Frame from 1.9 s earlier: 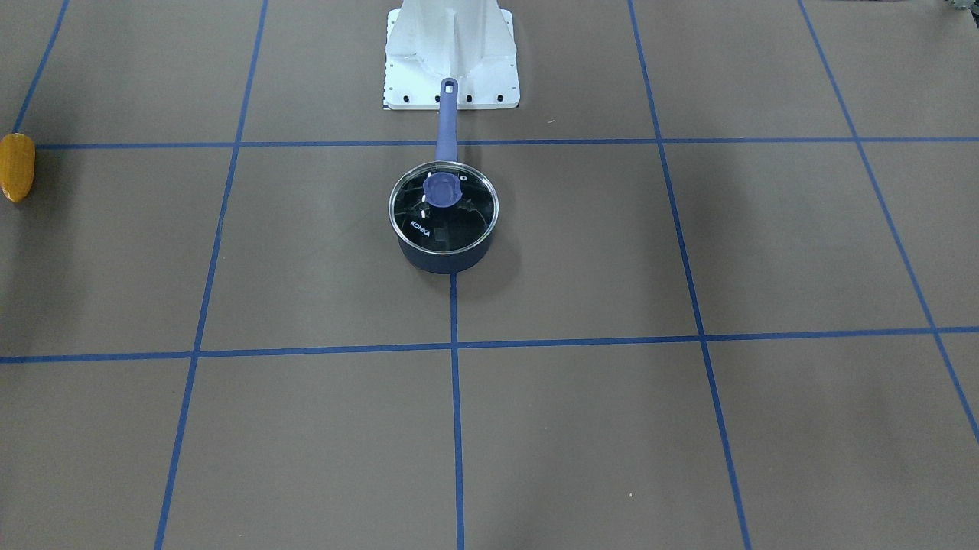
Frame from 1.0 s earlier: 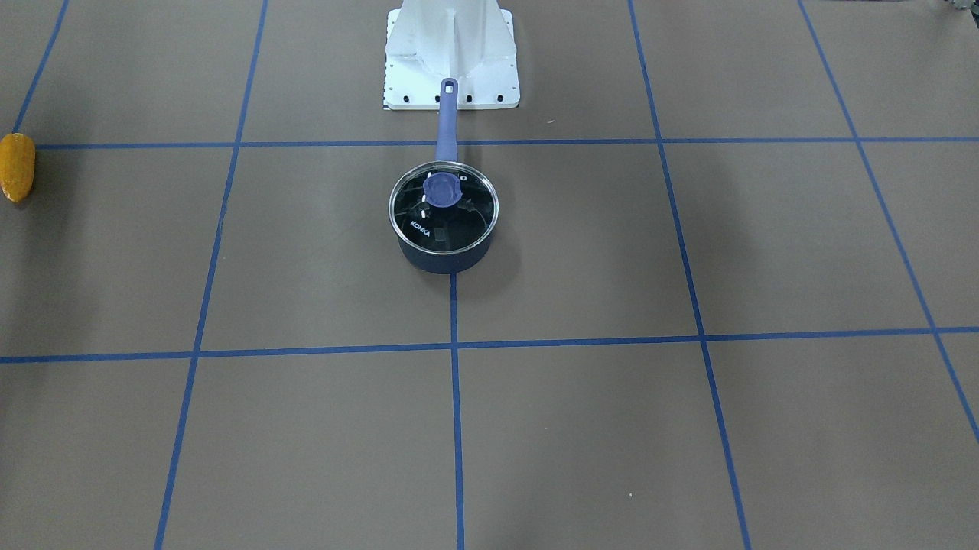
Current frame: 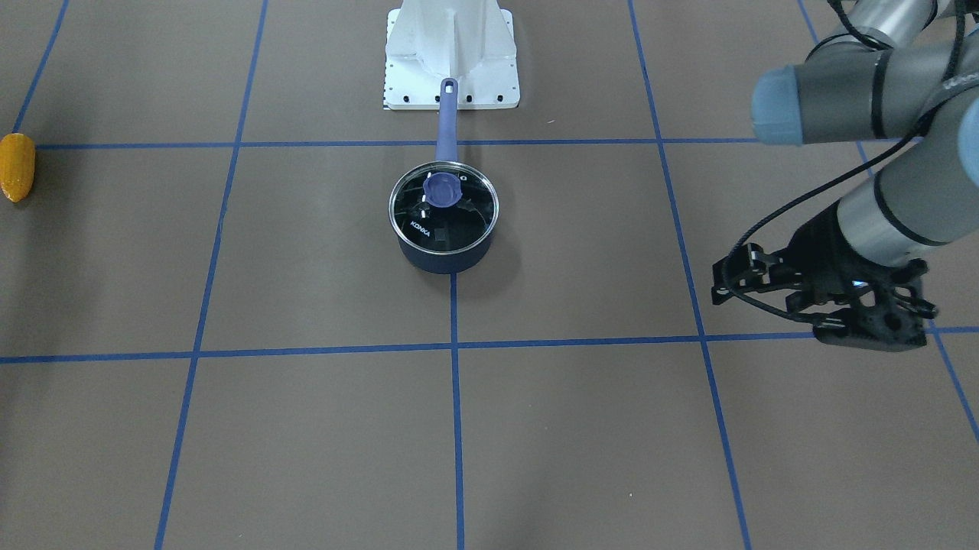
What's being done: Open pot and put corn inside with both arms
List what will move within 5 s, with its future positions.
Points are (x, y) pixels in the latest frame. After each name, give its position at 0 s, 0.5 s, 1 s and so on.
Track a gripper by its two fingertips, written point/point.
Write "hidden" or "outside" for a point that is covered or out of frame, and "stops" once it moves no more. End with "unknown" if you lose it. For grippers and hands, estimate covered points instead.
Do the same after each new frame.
robot's left gripper: (783, 308)/(715, 298) (608, 286)/(538, 277) (514, 257)/(447, 245) (482, 239)/(420, 224) (479, 234)/(418, 218) (471, 222)/(412, 205) (474, 215)/(418, 199) (471, 201)/(415, 187) stops
robot's right gripper: outside outside outside outside (6, 164)/outside (4, 149)/outside (11, 141)/outside (21, 139)/outside (26, 138)/outside (29, 143)/outside (33, 146)/outside

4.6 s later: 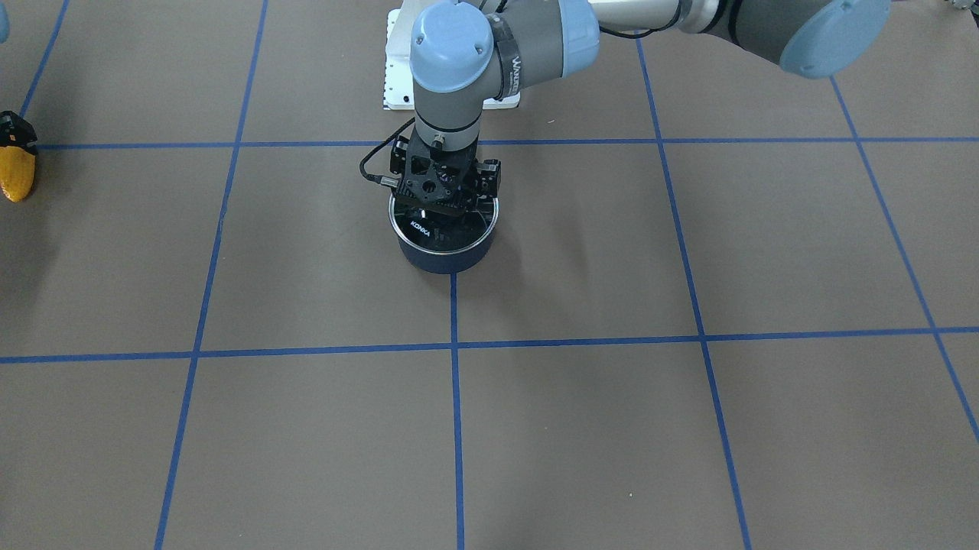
yellow corn cob: (15, 167) (19, 167) (23, 168) (30, 168) (40, 168) (57, 175) (79, 188) (142, 193) (226, 194) (311, 195) (368, 198)
glass lid with blue knob: (444, 206) (444, 206) (444, 206) (444, 206) (444, 206) (444, 205) (444, 204) (483, 216) (545, 236) (607, 256) (663, 269)
robot's left gripper: (473, 203)/(419, 189) (475, 204)/(420, 189) (475, 204)/(420, 189) (472, 201)/(419, 187) (467, 201)/(423, 189) (464, 201)/(426, 191) (461, 196)/(423, 186) (486, 202)/(447, 190) (550, 226)/(510, 212) (631, 251)/(590, 235) (712, 268)/(671, 250)
robot's right gripper: (29, 143)/outside (33, 146)/outside (33, 149)/(1, 160) (38, 154)/(14, 162) (47, 152)/(23, 161) (63, 149)/(40, 159) (84, 159)/(60, 169) (132, 188)/(106, 198) (219, 186)/(193, 199) (317, 177)/(292, 190) (389, 175)/(366, 189)

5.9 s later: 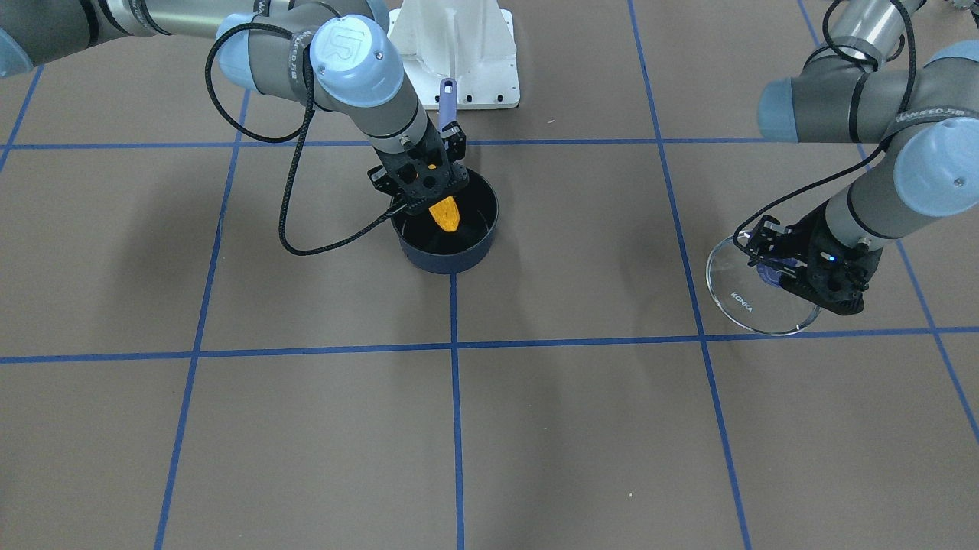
yellow corn cob: (441, 205) (450, 214) (456, 220) stops
glass lid with blue knob: (762, 284) (774, 292) (778, 298) (768, 302) (759, 302) (750, 301) stops
robot's left gripper: (792, 280)/(753, 262) (812, 285)/(774, 268) (811, 301)/(775, 284) (799, 303)/(764, 285) (780, 299)/(746, 280) (787, 300)/(739, 272) (866, 312)/(810, 286) (965, 311)/(902, 291) outside/(962, 284) outside outside
robot's right gripper: (444, 179)/(420, 193) (469, 162)/(420, 191) (476, 159)/(427, 189) (475, 160)/(426, 190) (473, 161)/(424, 191) (470, 166)/(420, 195) (427, 199)/(371, 226) (317, 252)/(254, 279) (165, 281)/(93, 305) (20, 278)/outside outside

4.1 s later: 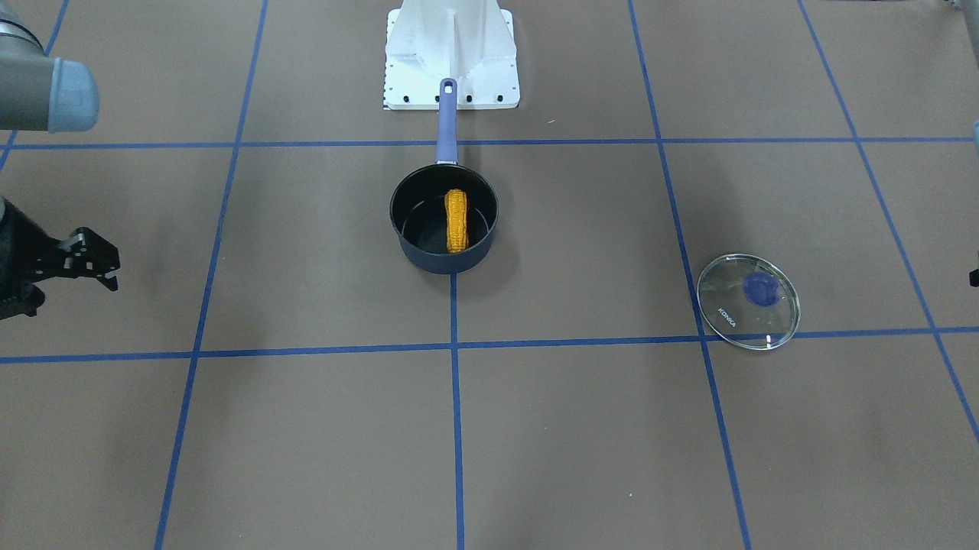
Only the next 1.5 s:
robot's left gripper: outside/(974, 282) outside outside outside
robot's right gripper: (122, 282)/(47, 306) outside outside outside

